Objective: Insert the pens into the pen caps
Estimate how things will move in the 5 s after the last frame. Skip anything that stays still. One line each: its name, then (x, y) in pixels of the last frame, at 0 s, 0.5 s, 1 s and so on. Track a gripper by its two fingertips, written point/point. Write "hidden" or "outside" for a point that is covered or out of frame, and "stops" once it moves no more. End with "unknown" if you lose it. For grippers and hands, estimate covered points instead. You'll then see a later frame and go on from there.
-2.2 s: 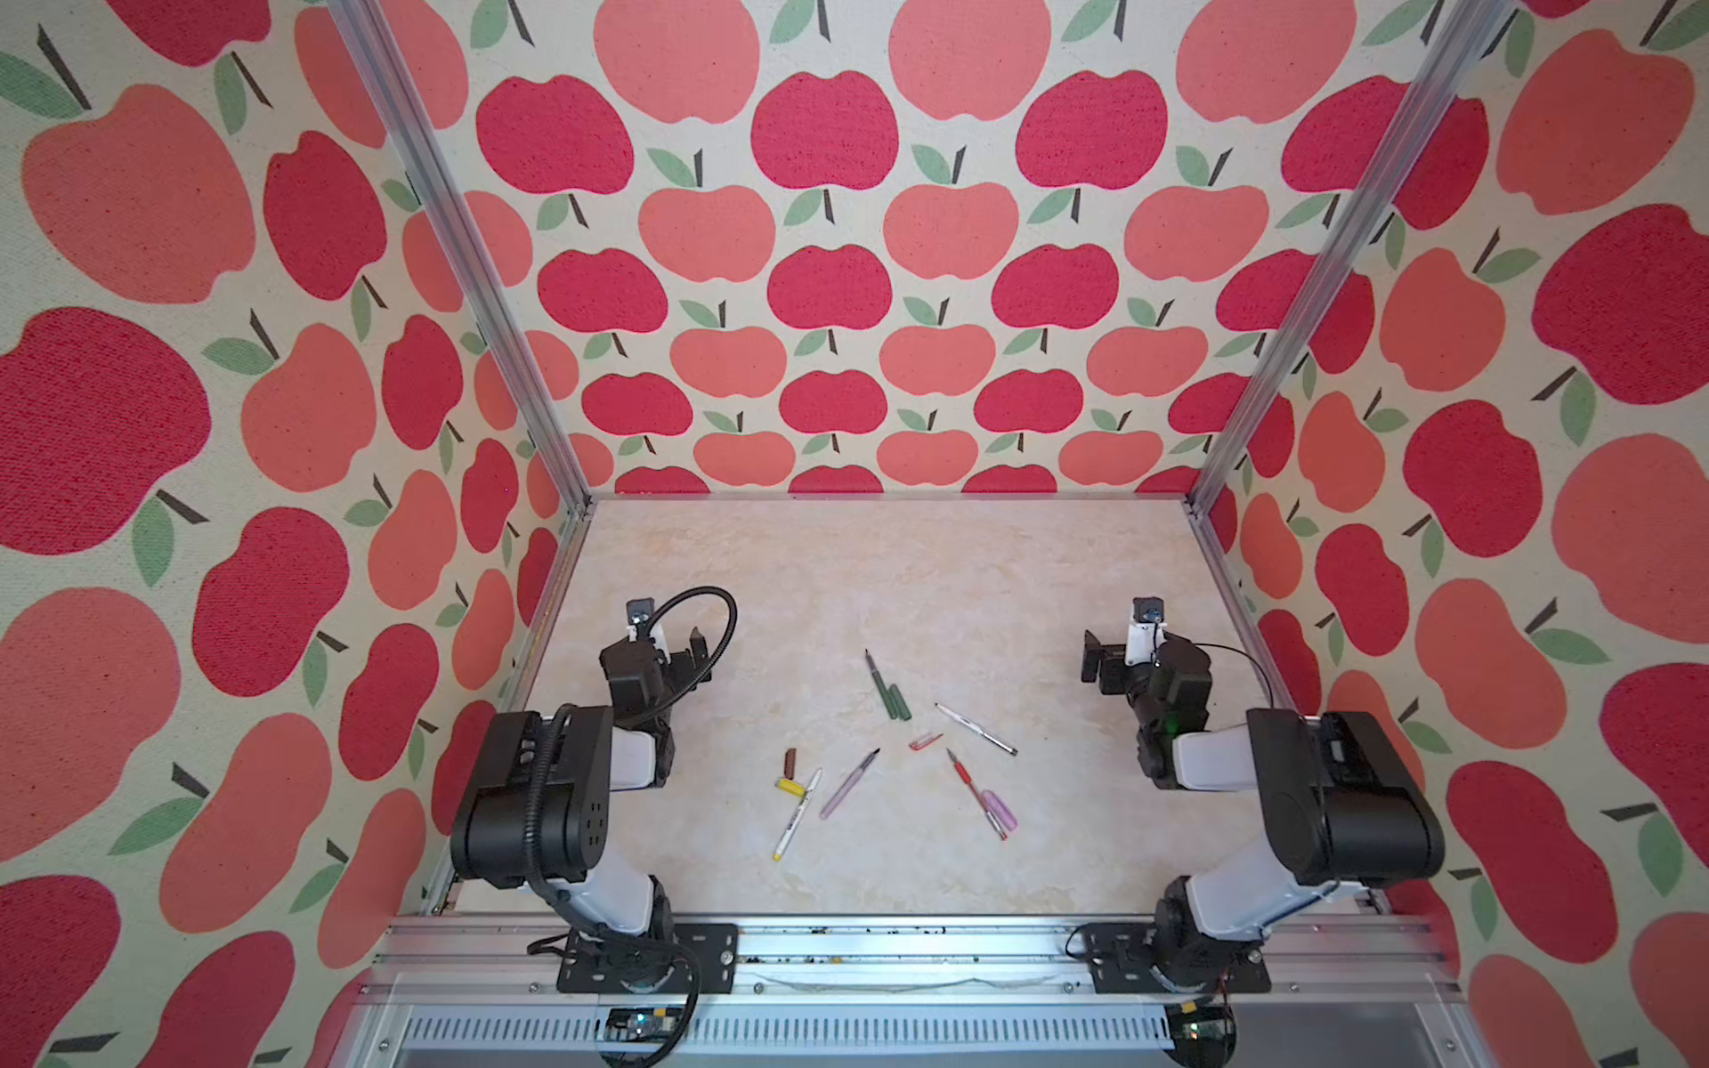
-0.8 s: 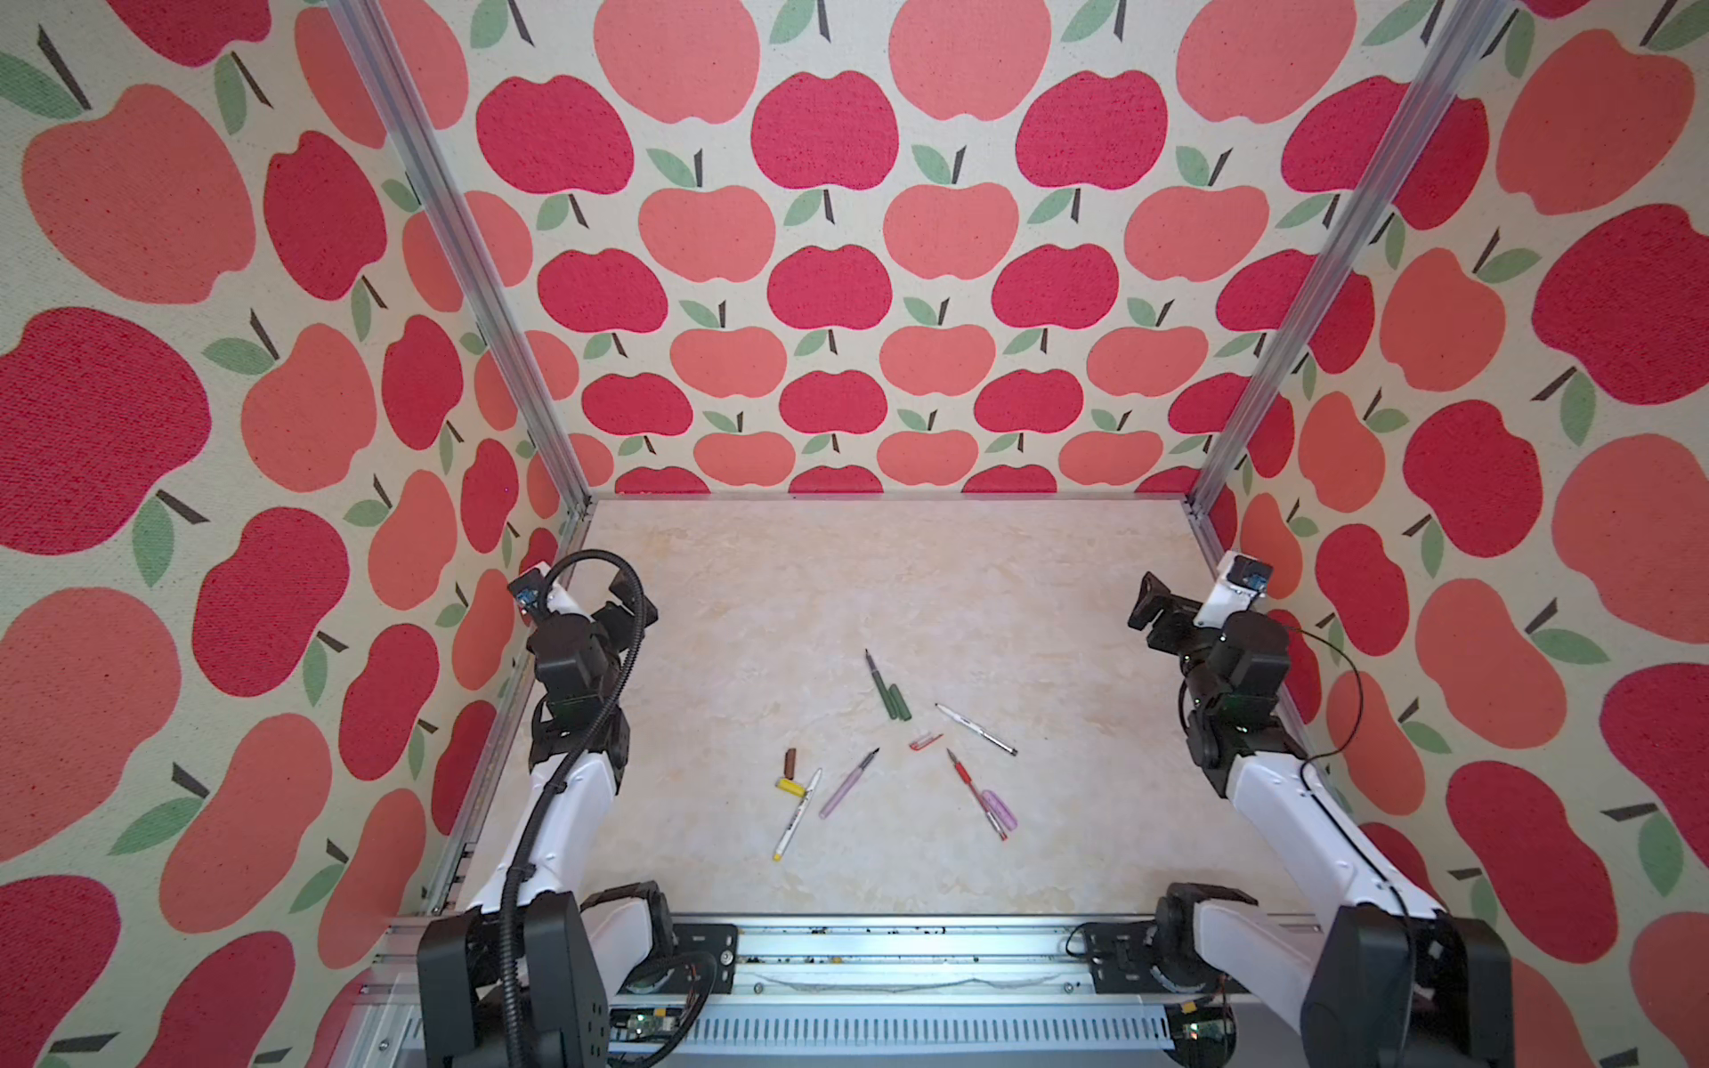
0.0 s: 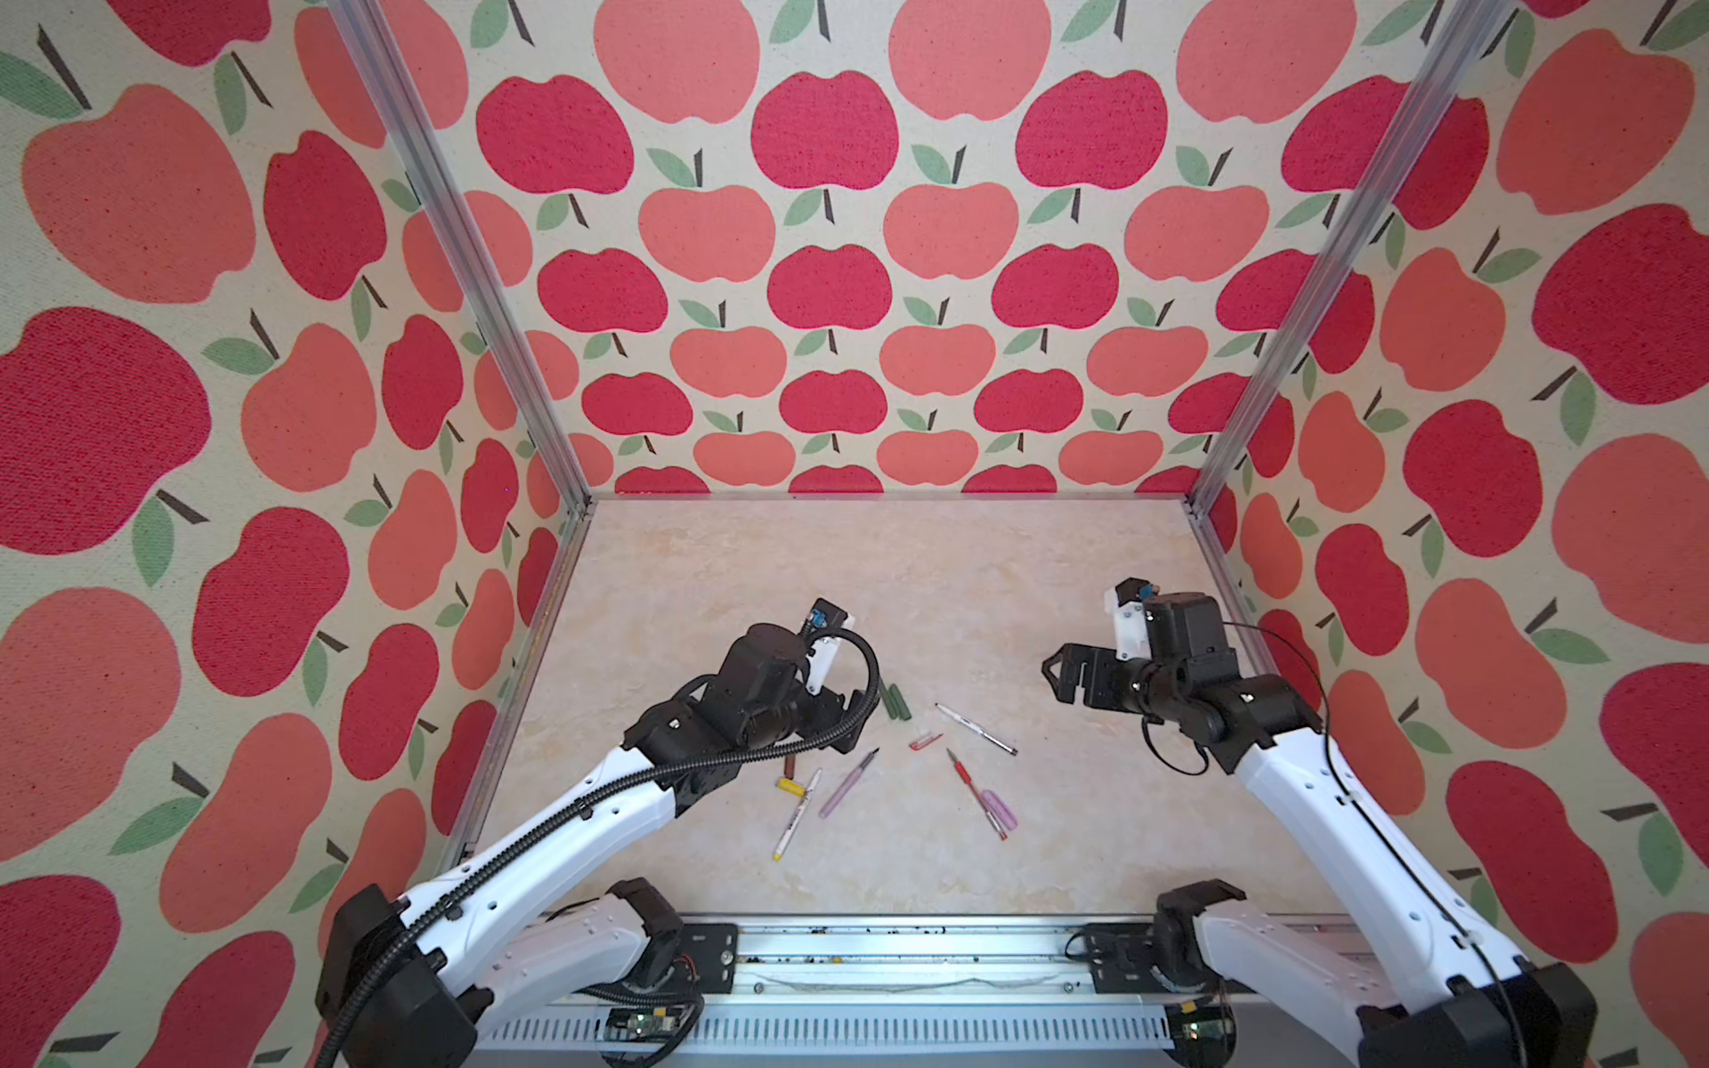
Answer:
lilac pen: (849, 782) (849, 782) (849, 782) (849, 782) hidden hidden (916, 613) (925, 628) stops
left gripper: (849, 708)/(873, 724) (842, 772)/(868, 789) (839, 778)/(861, 797) (847, 769)/(862, 783) (866, 736)/(878, 746) (884, 703)/(893, 709) (917, 623)/(919, 629) (927, 638)/(930, 644) (934, 642)/(937, 650) stops
right gripper: (1044, 673)/(1068, 651) (1038, 700)/(1057, 672) (1036, 699)/(1055, 670) (1036, 690)/(1056, 665) (1036, 669)/(1060, 651) (1036, 649)/(1064, 637) (987, 624)/(1013, 615) (931, 611)/(951, 598) (923, 613)/(933, 603) stops

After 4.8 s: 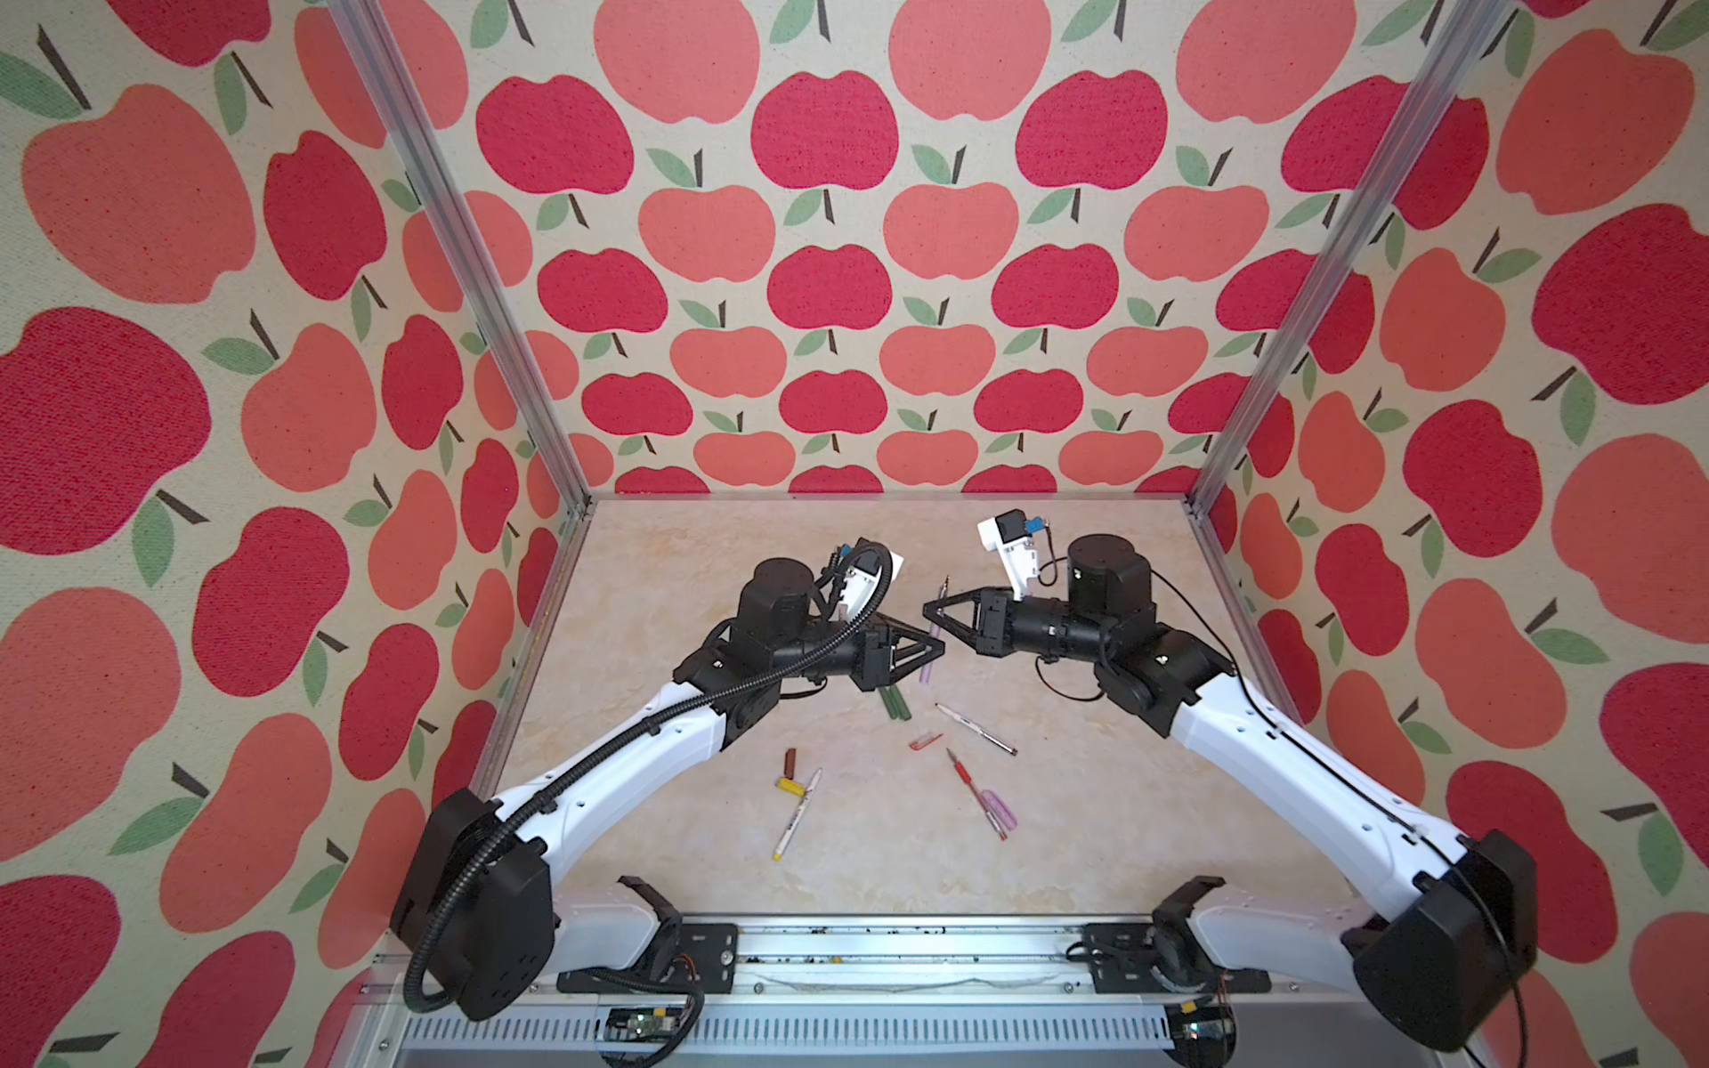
lilac pen: (935, 630) (932, 627) (927, 635) (929, 641) (929, 641) (920, 642) (877, 648) (854, 679) stops
left gripper: (937, 638)/(943, 654) (937, 638)/(943, 654) (937, 639)/(942, 654) (937, 644)/(940, 654) (937, 646)/(940, 654) (928, 648)/(931, 656) (882, 655)/(885, 663) (860, 687)/(863, 692) stops
right gripper: (924, 611)/(927, 606) (919, 610)/(922, 605) (915, 616)/(917, 611) (918, 623)/(921, 617) (916, 624)/(921, 617) (922, 644)/(941, 630) (982, 715)/(1000, 695) (991, 802)/(1014, 791) (991, 814)/(1012, 804) stops

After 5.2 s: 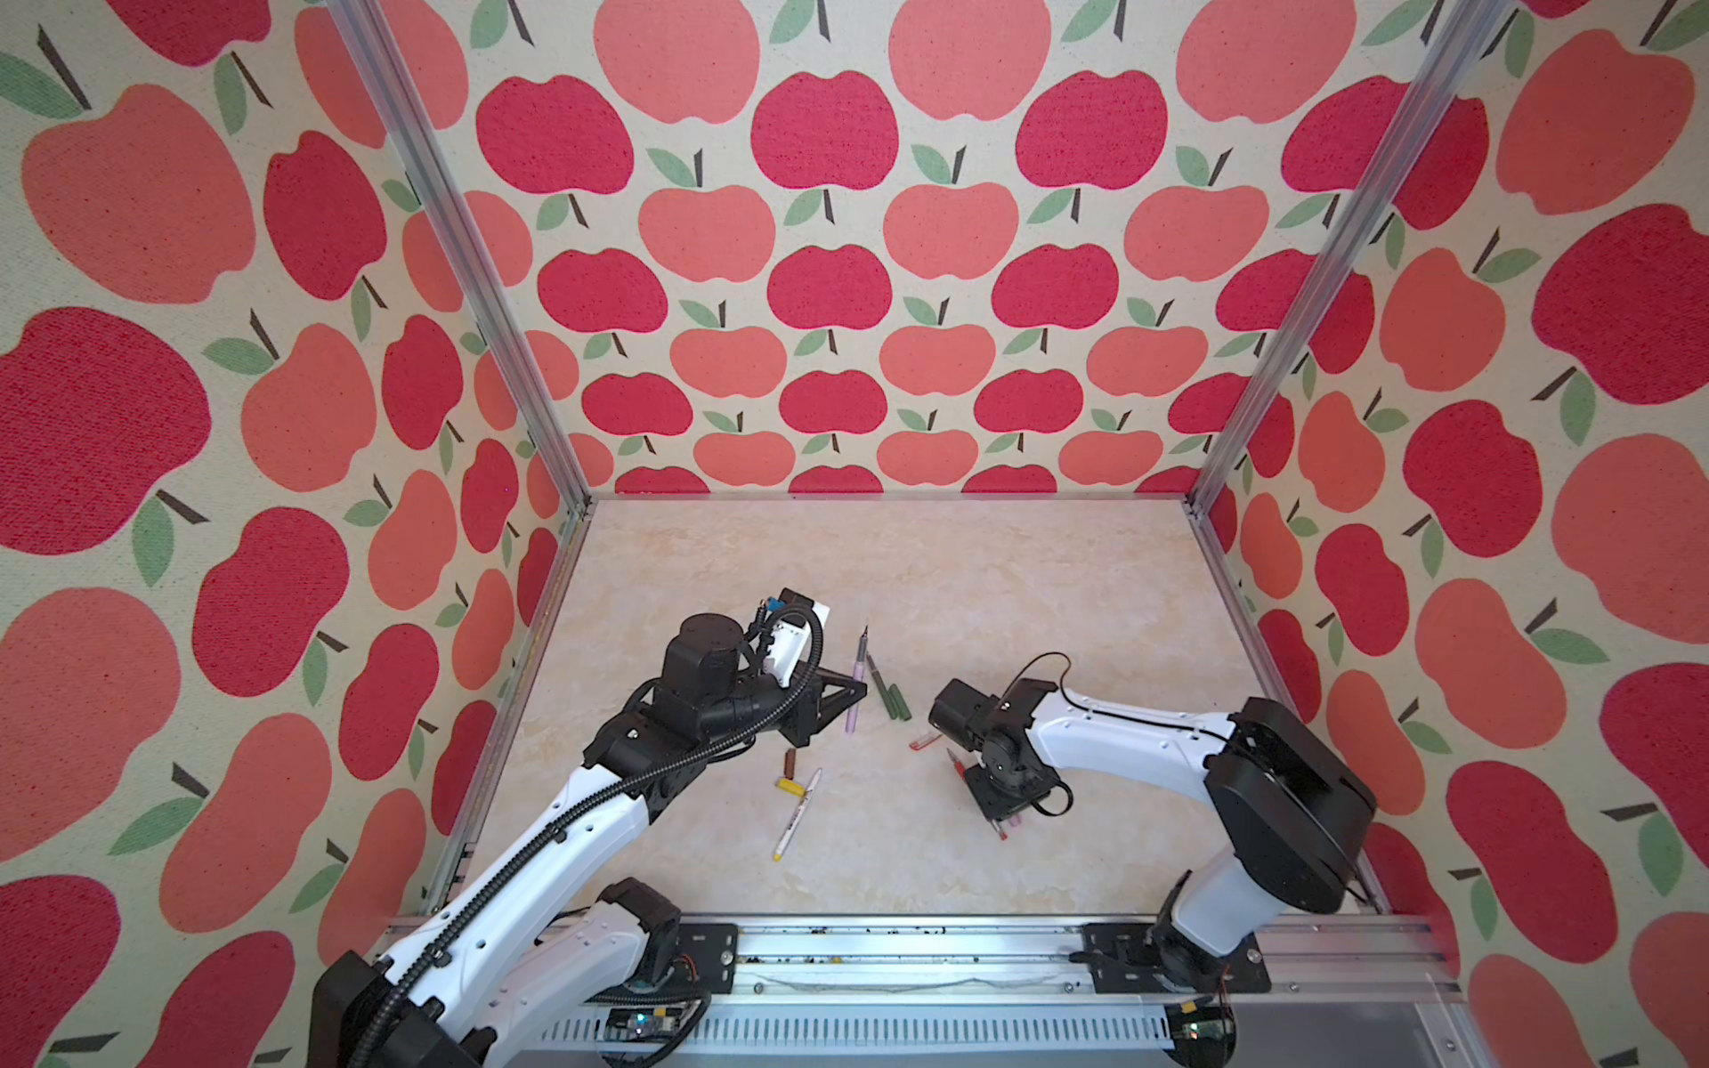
lilac pen: (857, 678) (857, 678) (860, 673) (890, 679) (928, 689) stops
lilac pen cap: (1001, 809) hidden hidden (1028, 643) (1005, 612) (974, 589) (964, 598) (963, 605) (960, 609) (955, 620) (948, 638)
left gripper: (865, 686)/(868, 692) (865, 686)/(868, 692) (868, 681)/(871, 688) (896, 687)/(899, 694) (933, 697)/(936, 704) (948, 698)/(951, 706) stops
right gripper: (993, 812)/(1004, 806) (993, 813)/(1004, 808) (995, 802)/(1006, 796) (1008, 712)/(1016, 707) (996, 616)/(1000, 611) (967, 593)/(970, 588) (959, 601)/(961, 595) (956, 606)/(959, 601) (952, 612)/(955, 607) (948, 624)/(951, 619) (943, 641)/(945, 635)

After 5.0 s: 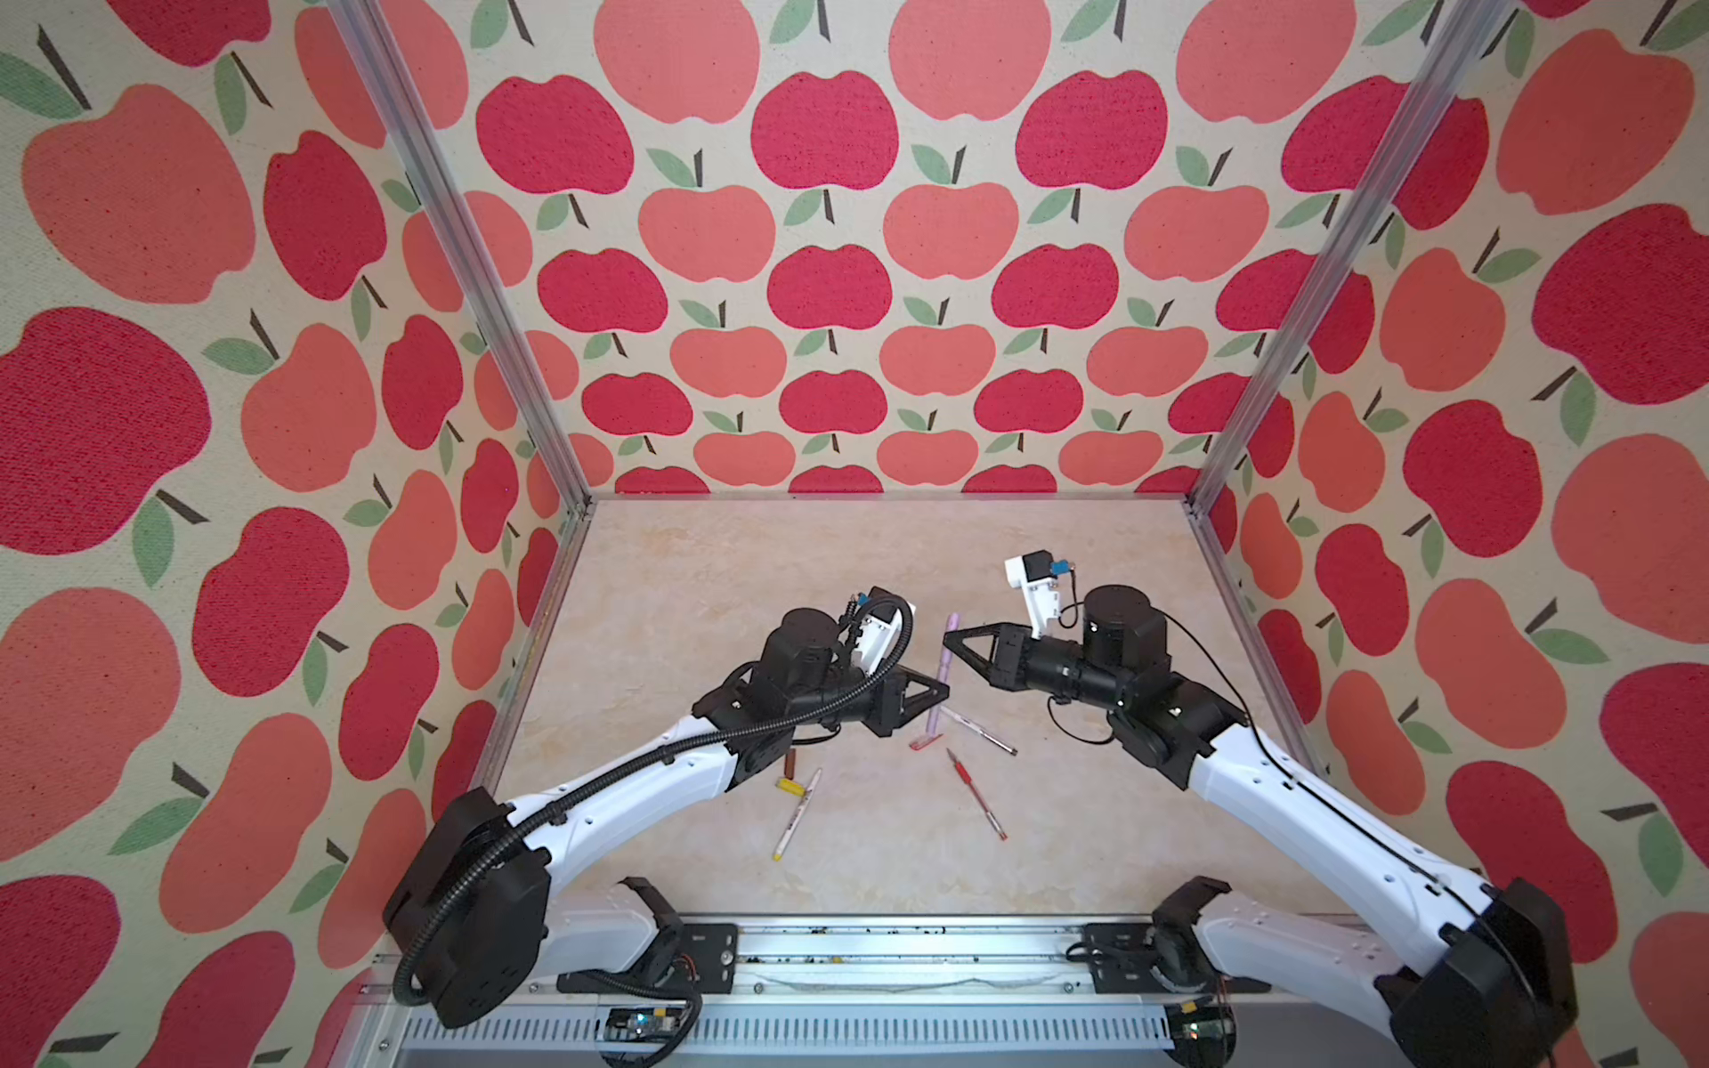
lilac pen: (937, 684) (927, 678) (919, 667) (914, 657) (910, 647) (883, 645) (822, 655) (761, 666) (776, 678) (820, 696) (832, 710)
lilac pen cap: (948, 638) (943, 635) (937, 627) (931, 615) (925, 603) (921, 595) hidden hidden hidden hidden hidden
left gripper: (945, 689)/(948, 694) (935, 681)/(937, 689) (927, 673)/(929, 681) (921, 661)/(924, 669) (916, 648)/(919, 656) (888, 646)/(892, 652) (826, 658)/(833, 659) (764, 671)/(774, 667) (773, 682)/(784, 677) (814, 701)/(825, 696) (824, 716)/(840, 706)
right gripper: (943, 641)/(945, 635) (937, 635)/(940, 630) (932, 630)/(935, 622) (926, 642)/(934, 634) (920, 655)/(933, 647) (920, 663)/(936, 654) (929, 663)/(947, 654) (939, 664)/(957, 654) (947, 667)/(965, 657) stops

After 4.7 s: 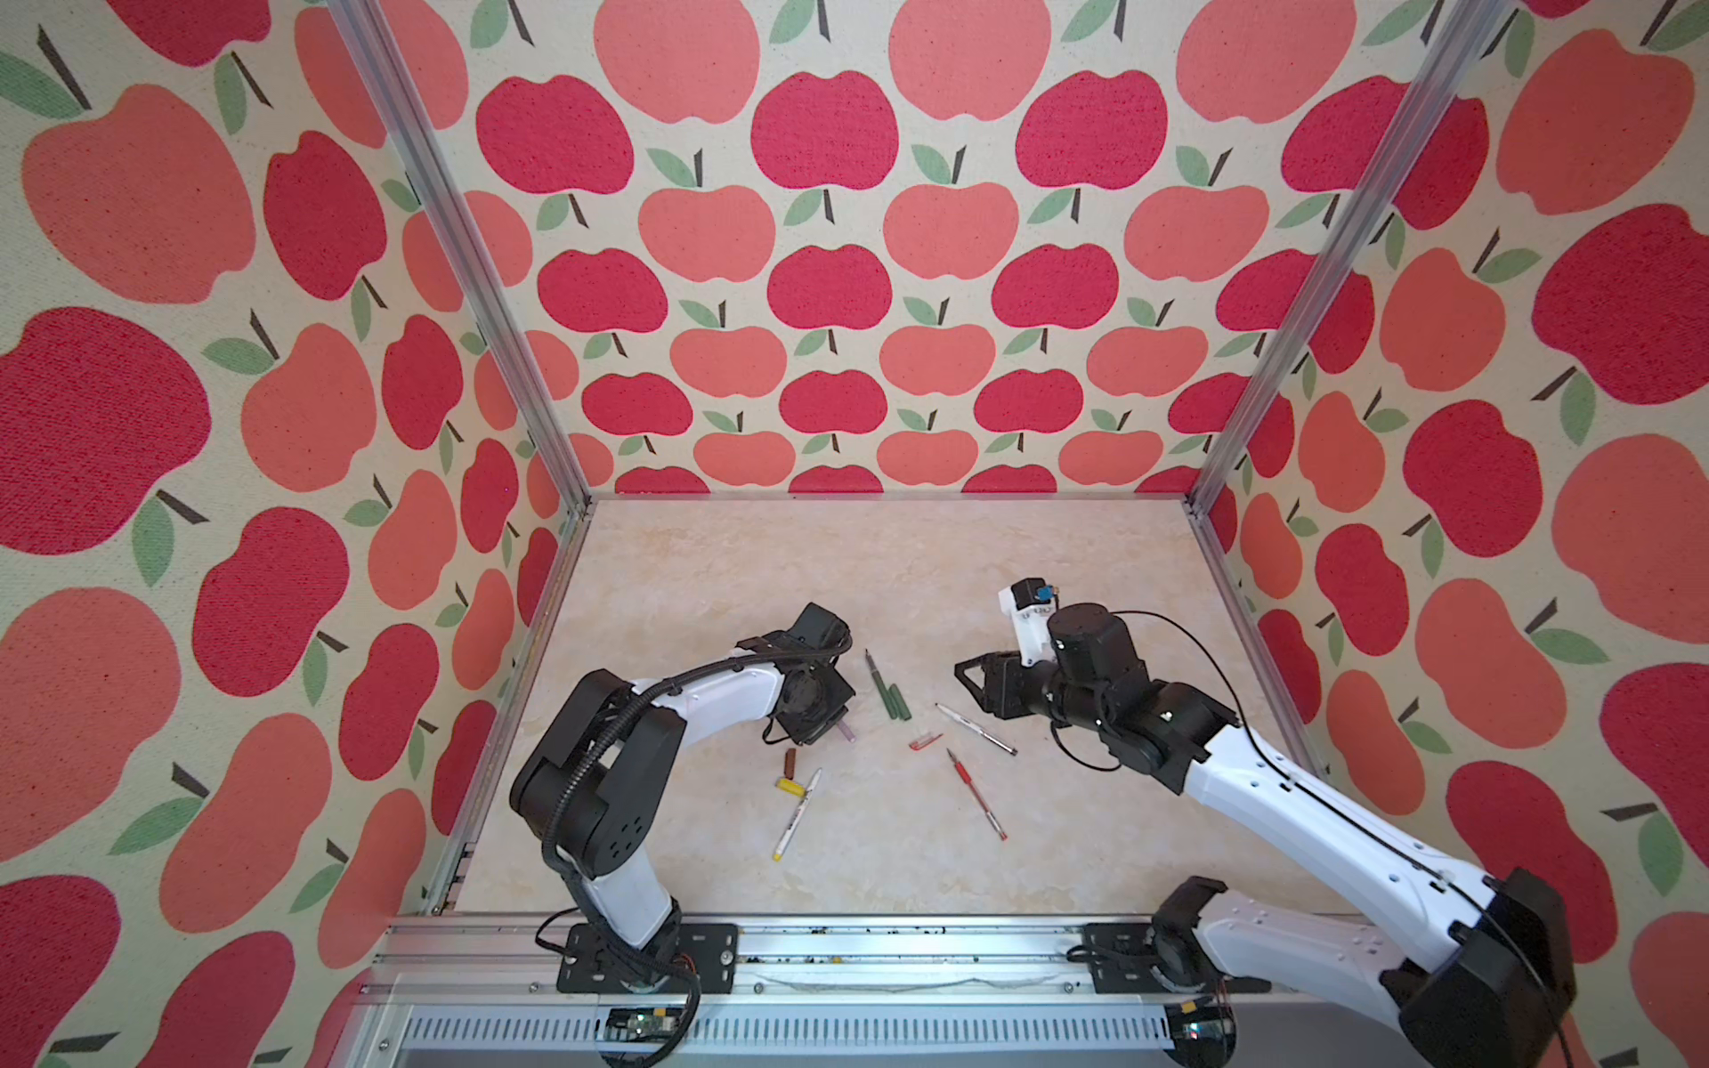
red pen: (977, 796) (977, 796) (977, 796) (977, 796) (977, 796) (977, 796) (977, 796) (977, 796) (971, 797) (967, 792) (960, 713)
left gripper: (825, 713)/(836, 708) (823, 717)/(843, 705) (818, 697)/(852, 671) (792, 696)/(803, 658) (793, 747)/(796, 703) (835, 777)/(839, 732) (837, 773)/(845, 725) (835, 769)/(845, 723) (839, 767)/(853, 724) (846, 763)/(865, 719) (891, 728)/(860, 692)
right gripper: (953, 670)/(972, 659) (958, 668)/(976, 657) (969, 680)/(988, 667) (983, 696)/(1004, 681) (987, 704)/(1007, 688) (976, 736)/(995, 718) (952, 773)/(977, 758) (947, 784)/(970, 772) (951, 783)/(965, 776) (952, 776)/(960, 771) (946, 682)/(952, 677)

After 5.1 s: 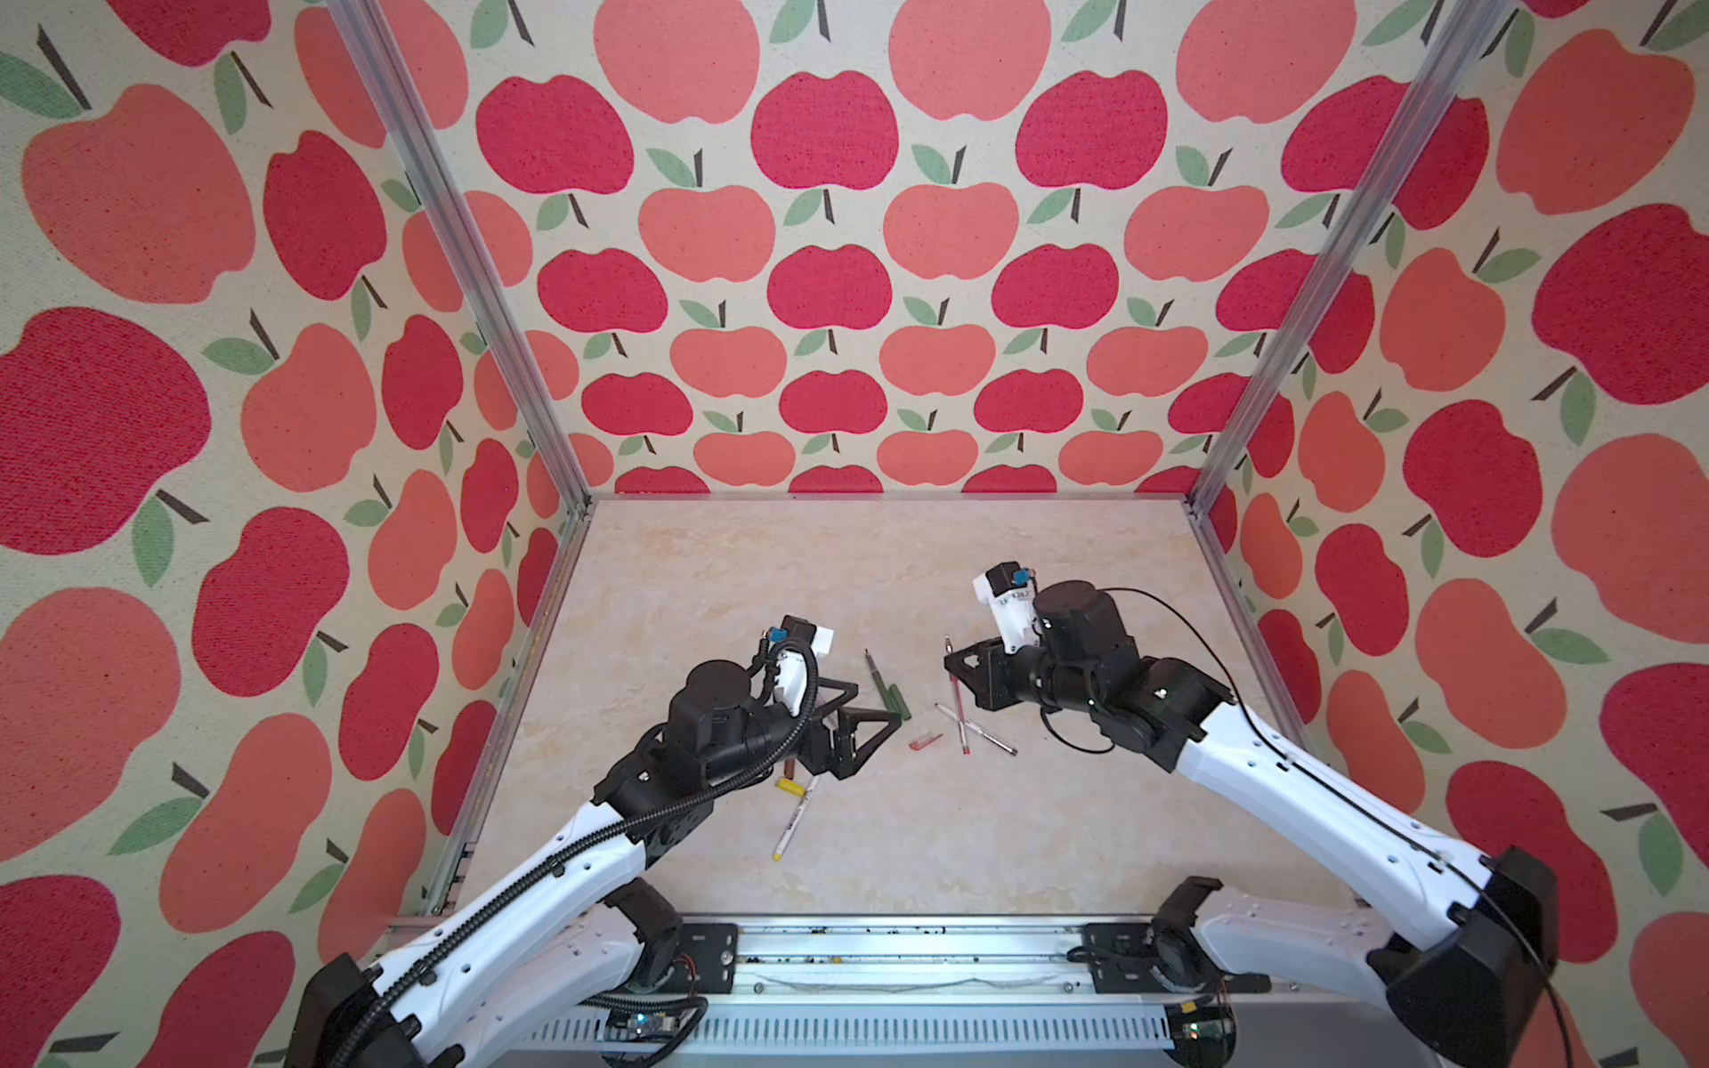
red pen: (959, 697) (929, 689) (909, 686) (910, 684) (899, 688) (879, 695) (859, 702) (832, 722) stops
left gripper: (900, 721)/(857, 686) (920, 721)/(892, 679) (926, 708)/(907, 681) (924, 700)/(915, 688) (909, 704)/(907, 697) (889, 712)/(886, 706) (869, 720)/(866, 715) (845, 738)/(843, 731) stops
right gripper: (945, 662)/(951, 657) (920, 655)/(923, 649) (904, 654)/(906, 646) (903, 652)/(905, 646) (915, 662)/(923, 660) (935, 680)/(950, 687) (955, 698)/(976, 714) (921, 744)/(952, 753) (919, 745)/(933, 761) (919, 737)/(924, 748) (919, 735)/(924, 744)

